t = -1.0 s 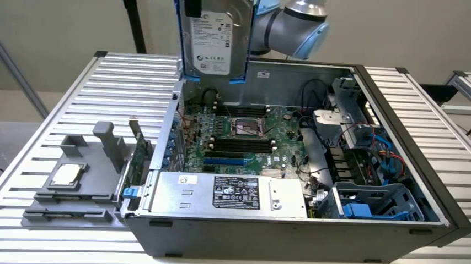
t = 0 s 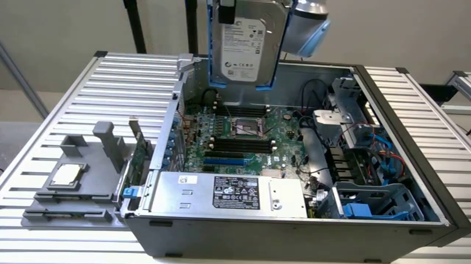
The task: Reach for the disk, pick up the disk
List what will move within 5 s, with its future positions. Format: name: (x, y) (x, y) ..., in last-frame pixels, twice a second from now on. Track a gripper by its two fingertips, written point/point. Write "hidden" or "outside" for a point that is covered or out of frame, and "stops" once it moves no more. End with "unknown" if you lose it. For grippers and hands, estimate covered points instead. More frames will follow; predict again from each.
hard drive in blue caddy: (247, 40) (263, 44) (279, 48) (295, 52) (311, 57) (325, 61) (339, 66) (354, 73) (369, 79) (383, 86) (396, 94)
black robot gripper: (226, 23)/(227, 18) (242, 27)/(242, 22) (258, 31)/(258, 26) (275, 35)/(274, 30) (290, 39)/(289, 34) (307, 45)/(305, 39) (323, 50)/(321, 45) (339, 55)/(336, 50) (355, 62)/(352, 56) (371, 69)/(367, 63) (386, 78)/(381, 72)

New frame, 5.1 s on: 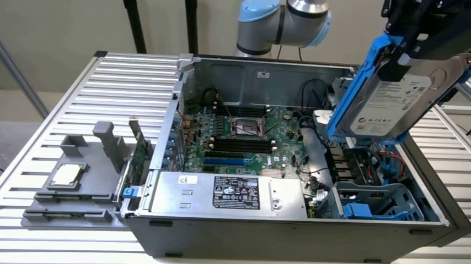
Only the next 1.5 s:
hard drive in blue caddy: (398, 96) (406, 105) (413, 113) (421, 122)
black robot gripper: (389, 79)/(384, 73) (401, 89)/(396, 83) (413, 100)/(408, 93) (425, 110)/(420, 103)

